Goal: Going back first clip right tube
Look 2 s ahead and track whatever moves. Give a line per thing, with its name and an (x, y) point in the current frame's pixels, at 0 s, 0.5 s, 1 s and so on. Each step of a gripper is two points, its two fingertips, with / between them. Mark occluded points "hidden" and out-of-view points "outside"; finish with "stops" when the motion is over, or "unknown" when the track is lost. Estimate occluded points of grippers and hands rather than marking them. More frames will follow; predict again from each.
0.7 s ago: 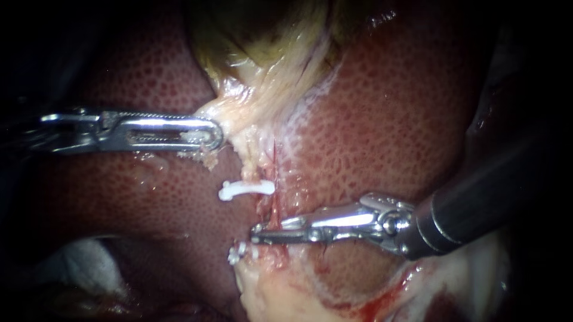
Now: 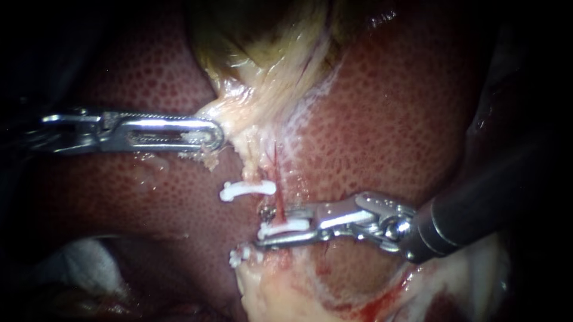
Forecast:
white surgical clip: (247, 189) (247, 189) (252, 189) (263, 190) (274, 190)
green gallbladder with tubes: (264, 61) (264, 61) (267, 61) (273, 61) (280, 61)
left gripper: (223, 136)/(220, 131) (223, 136)/(220, 131) (231, 138)/(229, 133) (252, 143)/(250, 137) (273, 148)/(271, 142)
right gripper: (263, 214)/(258, 243) (307, 185)/(305, 223) (336, 165)/(338, 209) (345, 159)/(346, 207) (353, 153)/(355, 204)

